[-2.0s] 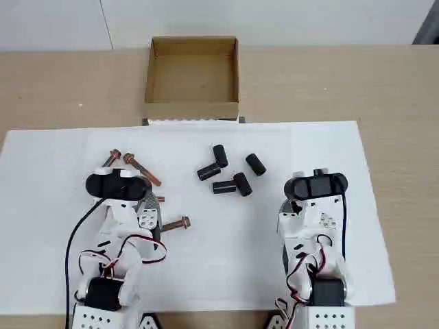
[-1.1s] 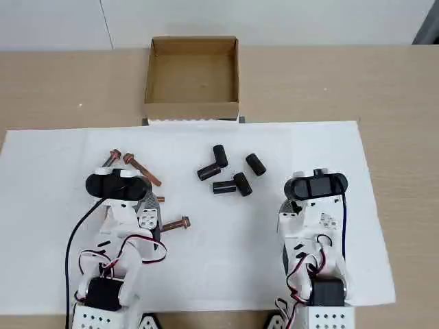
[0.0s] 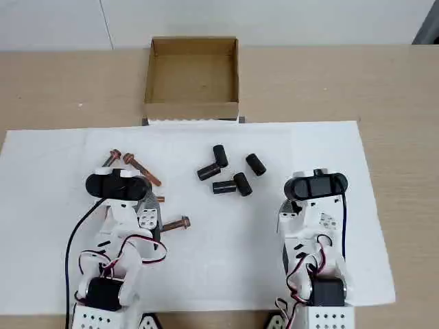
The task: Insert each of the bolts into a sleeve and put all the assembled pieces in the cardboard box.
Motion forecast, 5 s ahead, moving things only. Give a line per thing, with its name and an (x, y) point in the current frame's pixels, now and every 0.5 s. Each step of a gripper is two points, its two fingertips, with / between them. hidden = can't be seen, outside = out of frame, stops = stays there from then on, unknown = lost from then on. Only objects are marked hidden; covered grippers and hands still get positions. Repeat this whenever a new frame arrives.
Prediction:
left gripper: (139, 182)/(146, 183) (139, 182)/(146, 183) (140, 181)/(147, 182) (138, 176)/(145, 177) (133, 170)/(140, 171) (128, 164)/(135, 165) (121, 164)/(129, 165) (114, 168)/(122, 169) (108, 173)/(116, 174) (109, 177)/(118, 177) (110, 178)/(120, 178)
right gripper: (290, 198)/(297, 197) (290, 198)/(297, 197) (290, 198)/(297, 197) (289, 196)/(296, 195) (286, 192)/(295, 191) (284, 188)/(294, 187) (274, 179)/(288, 176) (259, 167)/(278, 161) (247, 159)/(269, 150) (245, 166)/(266, 157) (248, 167)/(263, 159)

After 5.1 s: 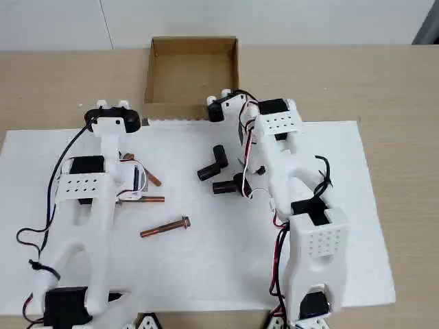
copper bolt with dark shank: hidden (103, 169) (103, 169) (103, 169) (103, 169) (104, 168) (105, 168) hidden (113, 166) (126, 172) (143, 179)
black sleeve: (256, 164) (257, 160) (281, 160) (297, 161) (295, 164) (295, 164) (293, 162) (291, 158) hidden (296, 177) (263, 192)
left gripper: (110, 178)/(120, 178) (104, 174)/(117, 175) (91, 149)/(116, 155) (95, 151)/(115, 162) (98, 154)/(118, 164) (102, 157)/(116, 164) (100, 153)/(108, 158) (98, 146)/(107, 149) (111, 149)/(121, 151) (118, 158)/(131, 158) (129, 167)/(144, 165)
right gripper: (248, 167)/(262, 160) (250, 163)/(264, 156) (273, 163)/(288, 156) (289, 164)/(304, 157) (287, 166)/(302, 160) (287, 167)/(302, 160) (285, 164)/(300, 158) (286, 164)/(302, 159) (293, 174)/(309, 171) (288, 182)/(304, 179) (253, 195)/(270, 189)

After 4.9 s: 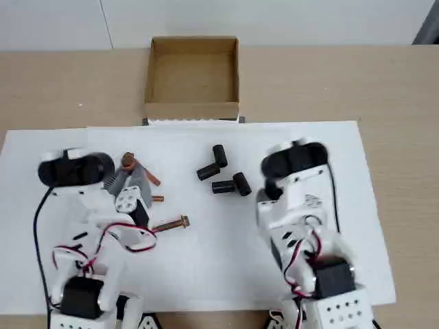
copper bolt with dark shank: (136, 178) (165, 182) (171, 177) (186, 187) (195, 197) (202, 204) (213, 204) (231, 201) (258, 189) (252, 155) (225, 84)
black sleeve: (274, 189) (226, 202) (211, 213) (209, 208) (209, 208) (208, 209) (215, 206) (229, 201) (258, 190) (252, 156) (225, 84)
left gripper: (123, 166)/(138, 164) (147, 169)/(164, 165) (151, 166)/(168, 161) (166, 174)/(184, 169) (178, 187)/(195, 184) (186, 195)/(203, 193) (176, 187)/(204, 189) (159, 178)/(191, 182) (130, 181)/(137, 181) (120, 185)/(127, 185) (122, 186)/(129, 186)
right gripper: (264, 193)/(281, 187) (218, 207)/(234, 197) (204, 219)/(219, 207) (201, 213)/(216, 201) (201, 213)/(215, 200) (200, 212)/(215, 198) (207, 209)/(222, 196) (220, 204)/(236, 192) (247, 191)/(264, 185) (241, 157)/(259, 152) (216, 87)/(233, 82)

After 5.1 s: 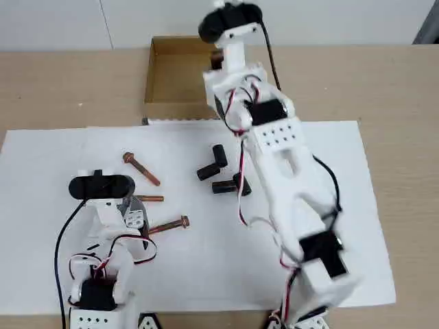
copper bolt with dark shank: (220, 69) (210, 73) (220, 71) hidden hidden hidden (226, 70) stops
black sleeve: (219, 70) (211, 75) hidden hidden (213, 97) stops
left gripper: (122, 186)/(129, 186) (122, 186)/(129, 186) (122, 186)/(129, 186) (122, 186)/(129, 186) (122, 186)/(129, 186) (122, 186)/(129, 186) (122, 186)/(129, 186) (122, 186)/(129, 186) (122, 186)/(129, 186) (122, 186)/(129, 186) (118, 173)/(128, 172)
right gripper: (211, 73)/(228, 69) (203, 77)/(219, 71) (200, 79)/(220, 72) (208, 94)/(228, 87) (220, 123)/(239, 116) (226, 162)/(246, 155) (231, 184)/(250, 176) (232, 186)/(250, 178) (233, 185)/(250, 177) (234, 183)/(249, 176) (254, 186)/(269, 180)

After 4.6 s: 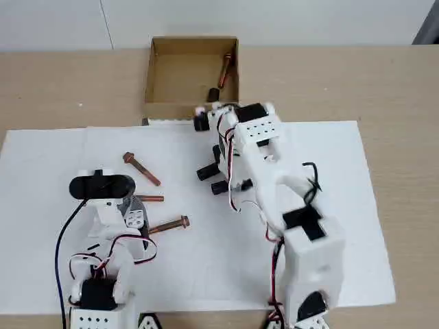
copper bolt: (142, 169) (142, 169) (142, 169) (142, 169) (142, 169) (142, 169) (143, 168) (151, 159) (158, 150) (158, 143) (152, 144)
black sleeve: (242, 180) hidden hidden hidden hidden hidden hidden hidden hidden (324, 185) (324, 191)
left gripper: (122, 186)/(129, 186) (117, 170)/(128, 169) (112, 154)/(126, 151) (120, 161)/(136, 153) (127, 166)/(145, 156) (124, 168)/(141, 156) (124, 167)/(140, 155) (134, 156)/(148, 146) (143, 146)/(155, 138) (146, 134)/(157, 129) (140, 130)/(154, 127)
right gripper: (234, 183)/(249, 176) (259, 187)/(274, 181) (283, 191)/(300, 186) (308, 196)/(324, 194) (312, 194)/(329, 194) (312, 192)/(329, 192) (312, 190)/(329, 190) (312, 188)/(330, 189) (313, 187)/(331, 188) (314, 190)/(333, 190) (313, 196)/(333, 197)

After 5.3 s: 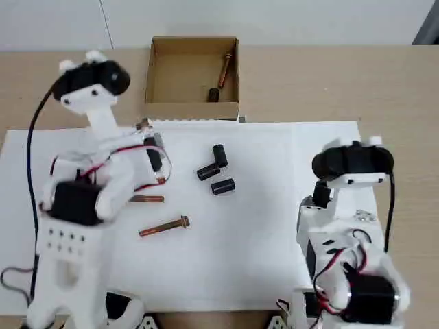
copper bolt: (152, 152) (154, 162) (166, 178) (174, 181) (180, 179) (185, 183) (191, 190) (203, 203) (207, 207) (212, 204) (247, 183)
black sleeve: (321, 195) (292, 193) (245, 189) (222, 195) (206, 203) (205, 204) (205, 204) (206, 205) (207, 205) (211, 204) (246, 183)
left gripper: (139, 136)/(154, 132) (137, 149)/(154, 144) (149, 167)/(166, 162) (155, 170)/(173, 165) (160, 168)/(179, 163) (164, 172)/(183, 167) (172, 179)/(191, 175) (188, 191)/(205, 192) (188, 187)/(207, 195) (172, 173)/(189, 177) (139, 170)/(145, 169)
right gripper: (309, 198)/(330, 199) (282, 192)/(301, 191) (234, 195)/(253, 188) (213, 201)/(231, 191) (197, 208)/(215, 196) (195, 209)/(211, 195) (196, 208)/(212, 195) (198, 209)/(213, 194) (198, 208)/(213, 193) (202, 206)/(217, 190) (236, 184)/(254, 175)

